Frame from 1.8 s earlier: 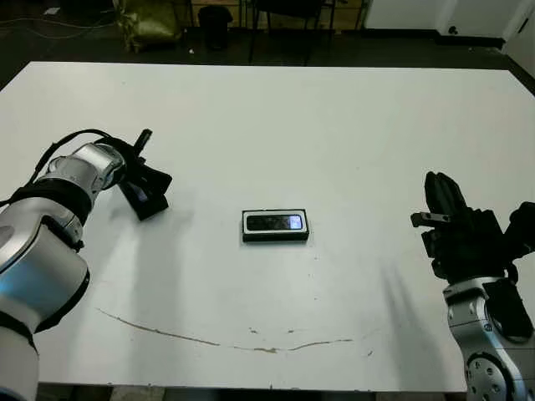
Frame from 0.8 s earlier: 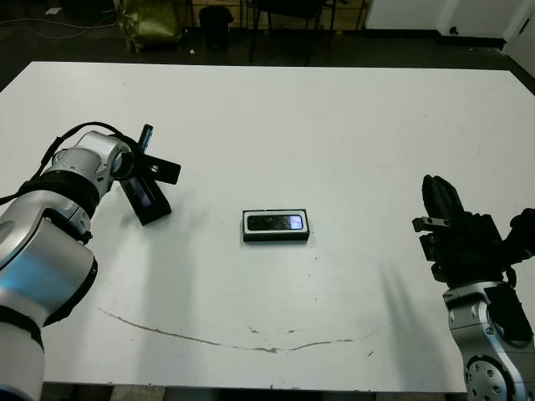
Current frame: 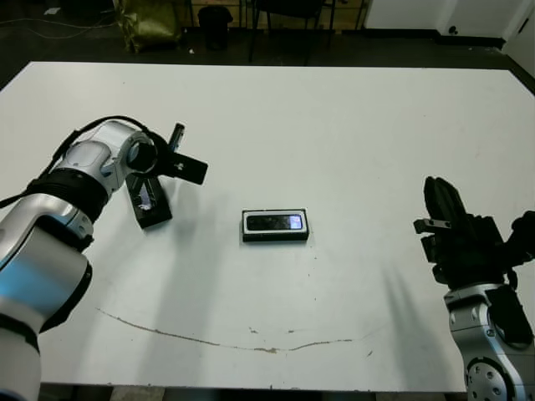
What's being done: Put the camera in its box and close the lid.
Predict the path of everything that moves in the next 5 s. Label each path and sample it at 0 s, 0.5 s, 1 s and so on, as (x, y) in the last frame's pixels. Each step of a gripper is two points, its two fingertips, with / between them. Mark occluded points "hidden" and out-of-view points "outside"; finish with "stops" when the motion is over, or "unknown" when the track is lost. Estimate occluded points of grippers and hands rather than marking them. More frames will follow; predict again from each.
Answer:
black box lid: (149, 197) (149, 197) (149, 197) (149, 197) (149, 197) (150, 199) (154, 204) (161, 215) (162, 233) (162, 258) (161, 264)
left gripper: (148, 166)/(153, 169) (151, 175)/(156, 178) (128, 89)/(133, 92) (128, 125)/(133, 128) (131, 155)/(136, 158) (137, 169)/(142, 172) (142, 172)/(147, 176) (151, 182)/(156, 185) (154, 196)/(159, 200) (154, 199)/(159, 202) (136, 129)/(142, 133)

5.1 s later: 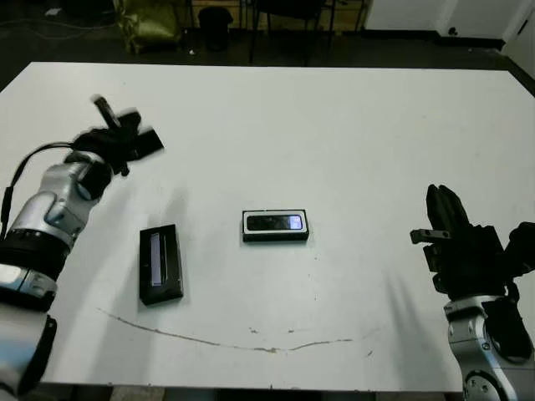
left gripper: (131, 112)/(138, 115) (134, 126)/(141, 126) (128, 173)/(169, 192) (113, 169)/(174, 218) (129, 212)/(191, 241) (134, 242)/(199, 248) (145, 252)/(212, 257) (141, 250)/(207, 249) (109, 240)/(178, 233) (110, 242)/(180, 238) (116, 246)/(187, 242)
right gripper: (431, 185)/(441, 185) (430, 186)/(439, 187) (418, 199)/(426, 200) (417, 199)/(425, 200) (417, 199)/(425, 200) (417, 201)/(425, 202) (414, 204)/(422, 205) (414, 207)/(422, 207) (416, 209)/(424, 209) stops

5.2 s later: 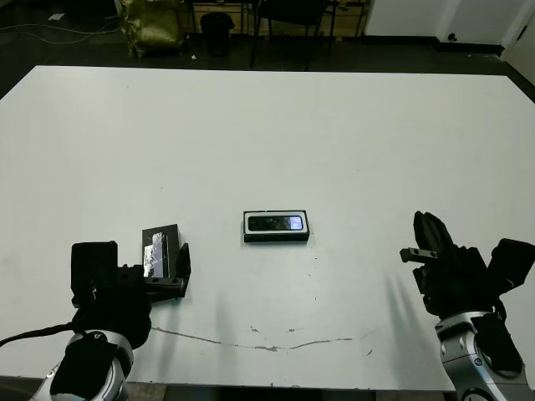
left gripper: (114, 247)/(186, 242) (115, 249)/(187, 245) (123, 253)/(193, 249) (136, 259)/(201, 252) (134, 266)/(199, 257) (136, 269)/(199, 262) (139, 269)/(197, 266) (140, 272)/(196, 269) (132, 278)/(189, 269) (135, 261)/(179, 258) (137, 262)/(180, 266)

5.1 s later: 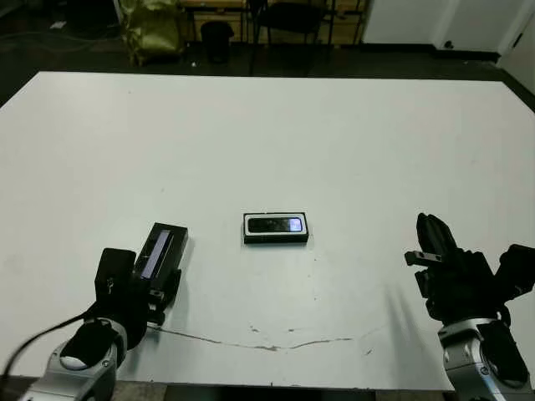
black box lid: (160, 260) (150, 210) (181, 179) (212, 149) (244, 140) (271, 163) (283, 178) (287, 189) (284, 198) (281, 206) (281, 208)
left gripper: (137, 262)/(180, 269) (130, 206)/(169, 226) (165, 175)/(192, 198) (201, 143)/(215, 171) (235, 134)/(241, 164) (263, 156)/(264, 185) (277, 172)/(276, 199) (281, 182)/(279, 209) (277, 190)/(275, 218) (273, 199)/(271, 226) (274, 200)/(271, 228)
right gripper: (421, 213)/(431, 215) (419, 213)/(428, 214) (417, 215)/(425, 216) (414, 216)/(423, 218) (410, 218)/(419, 220) (405, 220)/(413, 221) (402, 221)/(410, 222) stops

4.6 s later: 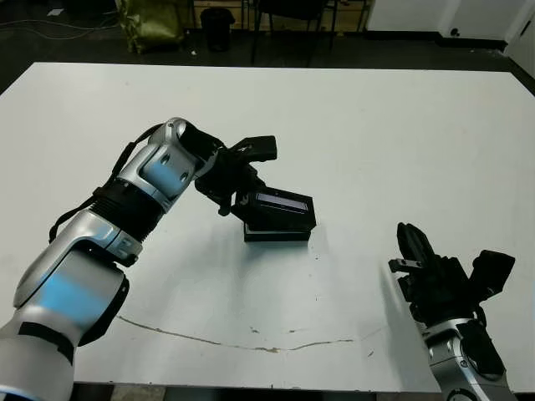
black box lid: (280, 208) (281, 208) (283, 201) (290, 197) (292, 202) (290, 211) (287, 214) (283, 215) (280, 216) (277, 218) (275, 220)
left gripper: (273, 200)/(270, 228) (274, 200)/(271, 228) (278, 194)/(274, 221) (285, 190)/(281, 217) (287, 194)/(282, 221) (285, 203)/(280, 229) (283, 205)/(277, 231) (279, 206)/(274, 233) (275, 207)/(271, 234) (271, 208)/(268, 236) (268, 210)/(266, 239)

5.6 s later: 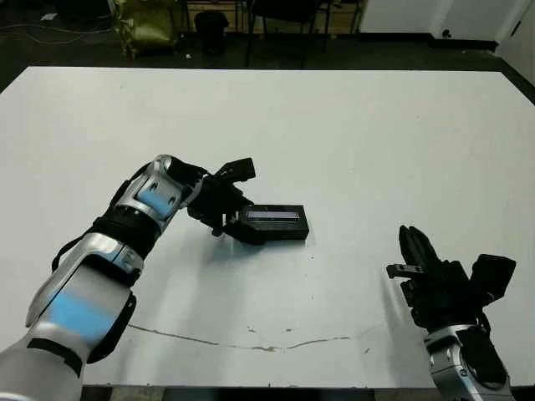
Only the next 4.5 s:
left gripper: (263, 213)/(264, 242) (262, 211)/(264, 244) (260, 197)/(262, 245) (235, 194)/(239, 244) (163, 191)/(169, 243) (122, 198)/(138, 245) (167, 185)/(185, 201) (238, 188)/(244, 190) (246, 185)/(252, 185) (256, 203)/(262, 203)
right gripper: (403, 226)/(411, 226) (403, 226)/(411, 227) (404, 225)/(412, 226) (404, 225)/(413, 225) (405, 224)/(413, 225) (405, 224)/(414, 225) (400, 225)/(409, 225) (392, 226)/(400, 226) (389, 226)/(396, 226) (389, 229)/(396, 230)

